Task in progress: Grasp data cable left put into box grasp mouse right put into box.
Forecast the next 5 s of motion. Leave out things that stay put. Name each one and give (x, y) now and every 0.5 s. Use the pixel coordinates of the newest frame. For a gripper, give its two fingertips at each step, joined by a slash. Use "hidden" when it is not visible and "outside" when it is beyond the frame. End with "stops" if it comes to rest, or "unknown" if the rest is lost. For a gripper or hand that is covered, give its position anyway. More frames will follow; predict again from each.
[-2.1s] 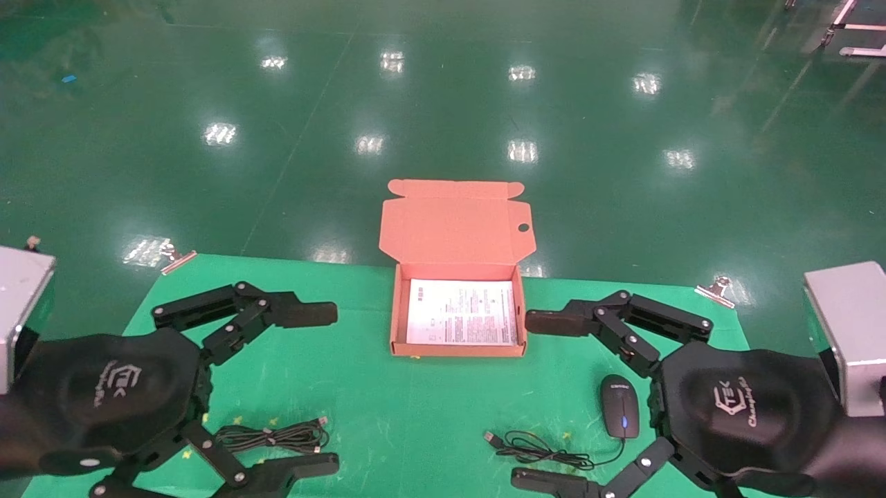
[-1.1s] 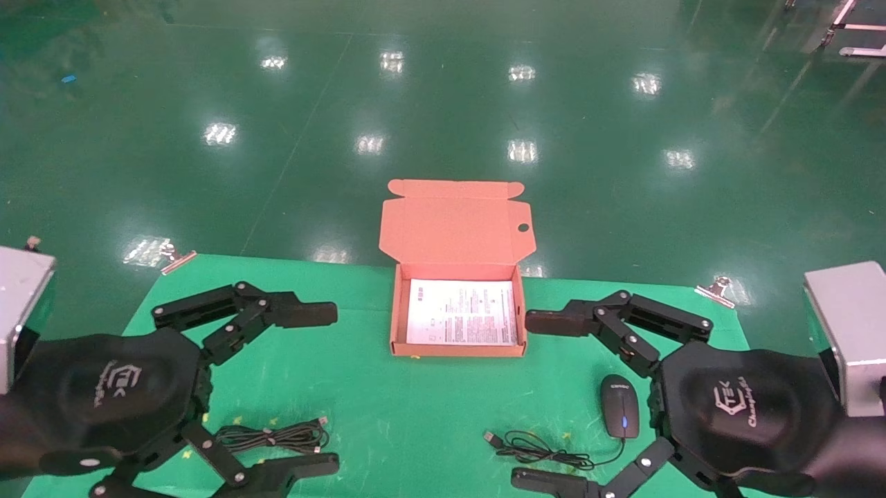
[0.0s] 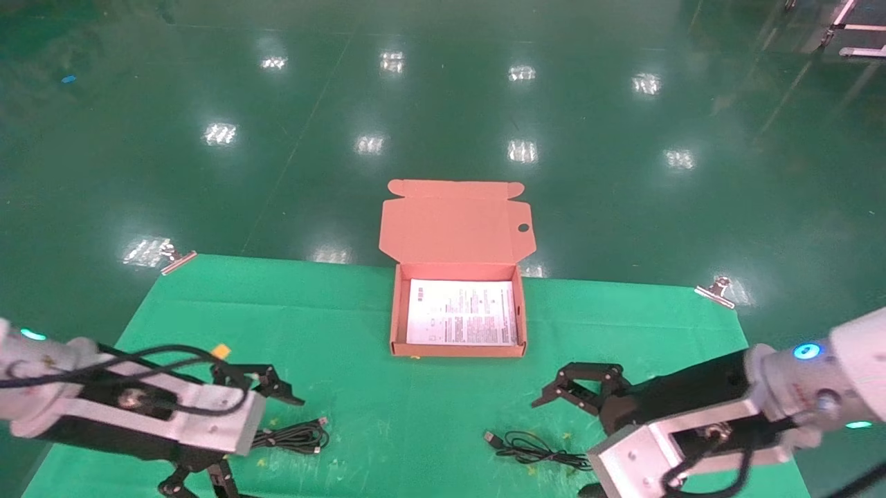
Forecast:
black bundled data cable: (271, 437) (271, 437) (271, 437) (271, 437) (271, 437) (271, 437) (273, 438) (269, 427) (268, 358) (302, 229) (317, 168)
black wired mouse: (619, 407) (619, 407) (619, 407) (619, 407) (619, 407) (619, 407) (619, 407) (615, 400) (607, 344) (530, 240) (475, 199)
robot's left gripper: outside/(294, 422) (254, 468)/(282, 405) (256, 467)/(274, 408) (264, 472)/(268, 416) (262, 476)/(264, 423) (264, 471)/(265, 427) (268, 460)/(268, 439) (256, 427)/(257, 419) (263, 332)/(264, 325) (294, 225)/(294, 218) (301, 173)/(300, 165)
robot's right gripper: (585, 491)/(546, 422) (608, 483)/(568, 427) (600, 491)/(573, 432) (578, 492)/(562, 434) (565, 476)/(553, 421) (562, 471)/(552, 425) (557, 461)/(552, 437) (565, 426)/(564, 419) (581, 268)/(582, 264) (513, 146)/(514, 141) (469, 112)/(470, 107)

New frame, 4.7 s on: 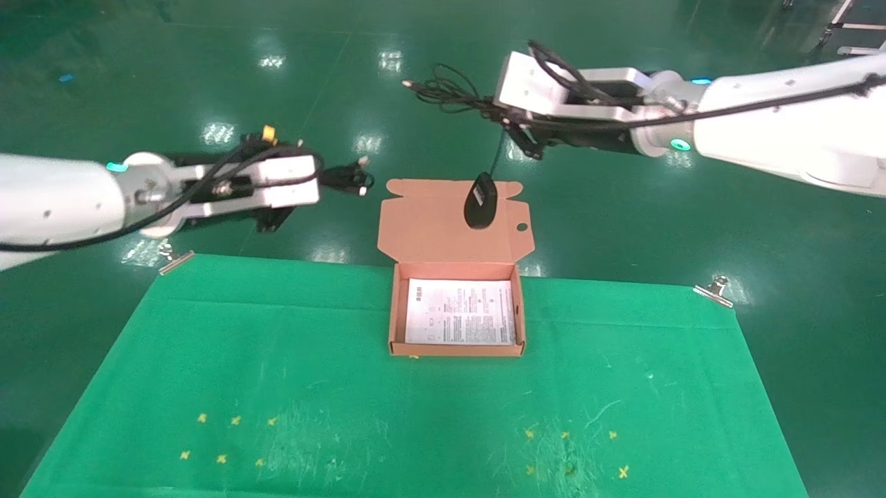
black bundled data cable: (318, 178) (316, 162) (273, 217) (256, 228) (239, 239) (235, 241) (307, 252) (416, 270) (443, 284) (448, 297) (453, 310)
black wired mouse: (480, 201) (471, 198) (460, 257) (443, 286) (427, 314) (428, 325) (439, 330) stops
robot's left gripper: (300, 195)/(299, 188) (298, 175)/(297, 167) (272, 213)/(271, 206) (225, 247)/(225, 240) (216, 252)/(216, 245) (227, 254)/(227, 247) (328, 261)/(328, 255) (412, 274)/(413, 268) (449, 294)/(450, 288) (453, 299)/(454, 292) (439, 259)/(440, 241)
robot's right gripper: (489, 124)/(490, 119) (464, 114)/(465, 109) (449, 153)/(450, 149) (439, 205)/(439, 201) (426, 246)/(427, 242) (447, 275)/(448, 271) (508, 264)/(514, 250) (591, 258)/(605, 228) (621, 277)/(644, 232) (623, 286)/(650, 234) (624, 253)/(651, 196)

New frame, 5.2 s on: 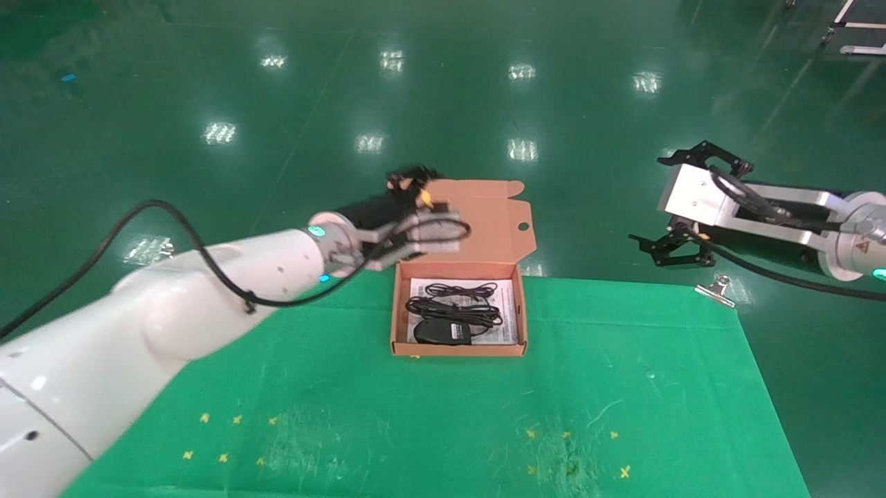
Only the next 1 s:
robot's left gripper: (433, 238)/(433, 212) (419, 276)/(410, 233) (415, 316)/(396, 264)
robot's right gripper: (628, 238)/(653, 179) (603, 273)/(628, 215) (564, 320)/(588, 261)

